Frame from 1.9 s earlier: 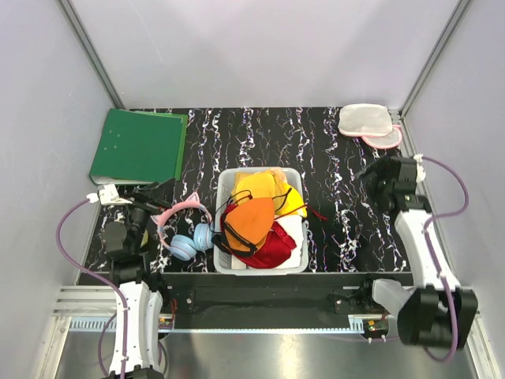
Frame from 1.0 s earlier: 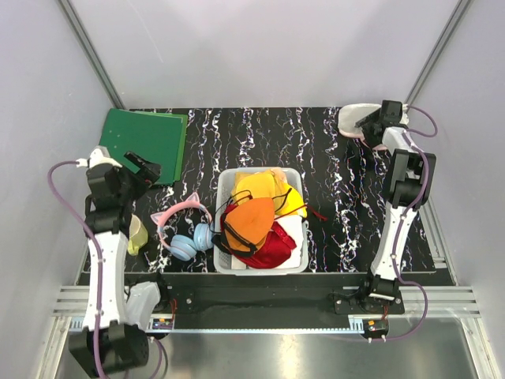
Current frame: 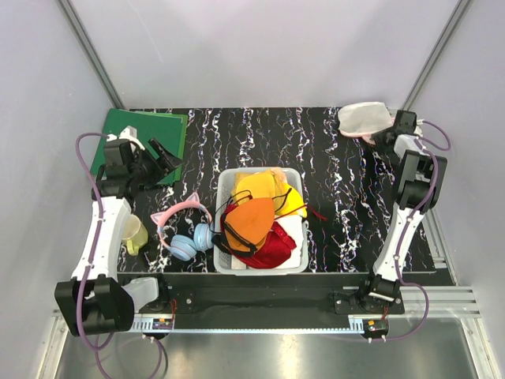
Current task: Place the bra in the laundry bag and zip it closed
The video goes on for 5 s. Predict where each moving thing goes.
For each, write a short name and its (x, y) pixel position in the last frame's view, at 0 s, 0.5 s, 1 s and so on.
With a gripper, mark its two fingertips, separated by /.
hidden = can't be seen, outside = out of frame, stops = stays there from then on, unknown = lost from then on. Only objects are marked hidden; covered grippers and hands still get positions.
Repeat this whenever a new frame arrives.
mustard yellow bra: (259, 187) (259, 187) (259, 187) (259, 187) (259, 187) (259, 187) (259, 187) (259, 187) (259, 187) (259, 187) (263, 172)
white mesh laundry bag with pink trim: (368, 123) (356, 137) (355, 156) (357, 173) (356, 183) (360, 198) (361, 201) (372, 212) (376, 216) stops
robot's left gripper: (167, 173)/(182, 161) (188, 172)/(208, 168) (225, 165)/(245, 169) (302, 166)/(320, 177) (291, 162)/(310, 172) (231, 142)/(249, 144) (229, 160)/(245, 162) (229, 167)/(247, 169) (215, 161)/(234, 161) (205, 169)/(225, 167) (204, 169)/(223, 167)
robot's right gripper: (372, 140)/(374, 147) (373, 156)/(373, 156) (390, 178)/(390, 178) (380, 183)/(380, 183) (386, 211)/(395, 218) (375, 198)/(382, 203) (352, 195)/(352, 195) (366, 213)/(367, 213) (298, 150)/(318, 156) (261, 172)/(269, 173) (265, 176)/(265, 176)

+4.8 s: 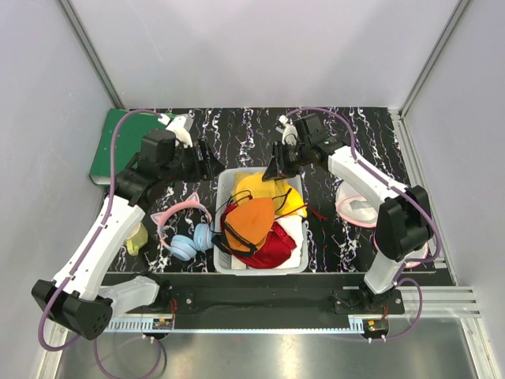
mustard yellow bra: (260, 186) (266, 155) (278, 125) (327, 113) (334, 133) (331, 145) (331, 150) (331, 150) (327, 148) (318, 142) (308, 137)
robot's left gripper: (204, 169)/(224, 167) (205, 165)/(226, 162) (211, 156)/(233, 152) (231, 153)/(249, 147) (230, 170)/(247, 164) (230, 170)/(247, 164) (231, 172)/(248, 166) (232, 174)/(249, 167) (235, 170)/(251, 161) (242, 159)/(257, 147) (242, 124)/(259, 128)
robot's right gripper: (263, 179)/(267, 180) (269, 142)/(269, 142) (287, 89)/(287, 89) (340, 82)/(340, 82) (344, 114)/(344, 114) (338, 138)/(338, 138) (344, 145)/(361, 161) (331, 158)/(343, 178) (329, 157)/(331, 163) (325, 140)/(325, 140) (315, 144)/(315, 144)

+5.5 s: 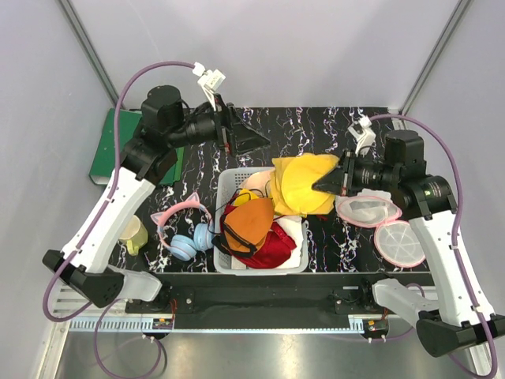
mustard yellow bra: (304, 185) (301, 210) (302, 214) (291, 190) (267, 152) (264, 139) (271, 169) (268, 239) (277, 253) (275, 251) (286, 233)
robot's left gripper: (258, 131)/(271, 141) (288, 169)/(301, 181) (299, 197)/(306, 206) (302, 198)/(302, 198) (253, 143)/(253, 143) (255, 137)/(255, 137) (263, 170)/(264, 170) (271, 236)/(271, 237) (279, 244)/(279, 244) (278, 245)/(278, 246) (265, 200)/(273, 217)
robot's right gripper: (314, 186)/(314, 186) (313, 211)/(313, 211) (314, 211)/(314, 211) (309, 207)/(323, 202) (297, 181)/(308, 188) (283, 153)/(283, 161) (293, 187)/(308, 181) (295, 228)/(299, 212) (288, 246)/(287, 236) (284, 245)/(286, 238) (281, 233)/(281, 233)

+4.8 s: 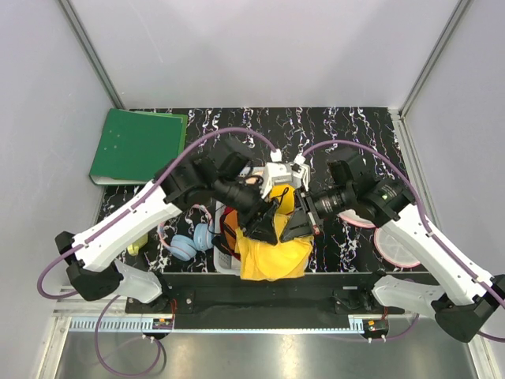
mustard yellow bra: (274, 249) (313, 196) (373, 205) (382, 211) (347, 180) (322, 153) (318, 148) (306, 149) (285, 137) (289, 127) (292, 112)
white mesh laundry bag with pink trim: (379, 218) (379, 218) (379, 218) (379, 218) (352, 188) (330, 164) (324, 159) (315, 156) (290, 147) (280, 145) (280, 145)
robot's left gripper: (274, 228)/(278, 241) (247, 153)/(262, 163) (241, 148)/(257, 154) (239, 149)/(253, 154) (230, 149)/(246, 151) (246, 133)/(258, 132) (277, 130)/(288, 127) (272, 138)/(284, 135) (247, 142)/(258, 139) (246, 136)/(255, 133) (251, 142)/(252, 142)
robot's right gripper: (281, 238)/(281, 238) (324, 197)/(324, 197) (391, 199)/(391, 199) (391, 214)/(391, 214) (350, 176)/(350, 176) (325, 151)/(325, 151) (332, 150)/(332, 150) (308, 150)/(308, 150) (281, 138)/(281, 138) (299, 127)/(299, 127) (300, 114)/(300, 114)

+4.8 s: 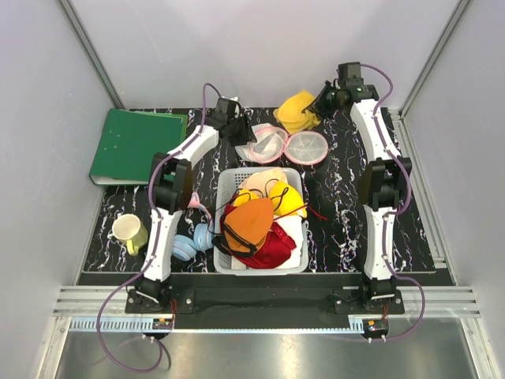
mustard yellow bra: (297, 112) (285, 112) (273, 120) (270, 134) (272, 144) (272, 145) (269, 145) stops
white mesh laundry bag with pink trim: (281, 145) (279, 145) (278, 145) (278, 145) (279, 145) (276, 145) (274, 144) (274, 144) (270, 141) stops
robot's left gripper: (247, 143)/(255, 140) (252, 140)/(252, 140) (255, 123)/(255, 123) (255, 127)/(255, 127) (258, 132)/(258, 132) (271, 134)/(271, 134) (263, 137)/(273, 133) (235, 133)/(237, 132) (243, 152)/(244, 152) (234, 142)/(242, 138) (237, 117)/(246, 113)
robot's right gripper: (304, 114)/(304, 114) (294, 114)/(294, 114) (281, 123)/(281, 123) (276, 145)/(276, 145) (278, 150)/(278, 150) (276, 139)/(276, 139) (269, 143)/(269, 143) (268, 143)/(268, 143) (259, 143)/(259, 143) (260, 149)/(263, 152) (266, 134)/(281, 148)

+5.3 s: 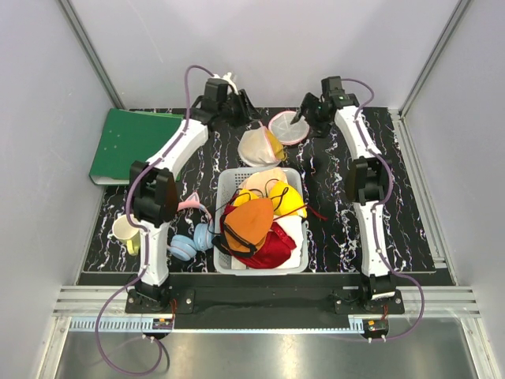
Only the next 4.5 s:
robot's left gripper: (255, 121)/(262, 118) (274, 131)/(279, 129) (275, 130)/(278, 128) (272, 128)/(275, 126) (270, 129)/(274, 127) (270, 124)/(274, 122) (271, 135)/(272, 134) (268, 149)/(269, 148) (252, 151)/(255, 149) (235, 116)/(252, 111)
robot's right gripper: (292, 124)/(309, 136) (299, 131)/(312, 138) (300, 134)/(307, 139) (303, 138)/(303, 139) (302, 139)/(302, 139) (304, 131)/(304, 131) (301, 123)/(301, 123) (300, 123)/(300, 123) (303, 115)/(303, 115) (286, 114)/(286, 114)

